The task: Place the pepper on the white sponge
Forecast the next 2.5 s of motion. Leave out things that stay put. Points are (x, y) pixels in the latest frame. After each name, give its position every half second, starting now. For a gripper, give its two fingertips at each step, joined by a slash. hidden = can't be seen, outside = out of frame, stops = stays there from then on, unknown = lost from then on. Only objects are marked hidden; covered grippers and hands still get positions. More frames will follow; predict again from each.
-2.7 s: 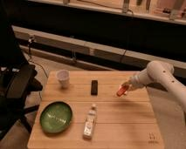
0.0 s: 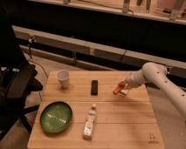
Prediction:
red pepper: (119, 89) (121, 83) (123, 81) (124, 82) (124, 83) (124, 84)
robot's right gripper: (122, 87)/(121, 87) (124, 82)/(124, 81) (127, 80)/(126, 79) (127, 81)/(126, 80) (131, 87)/(124, 78) (130, 85)/(124, 78)

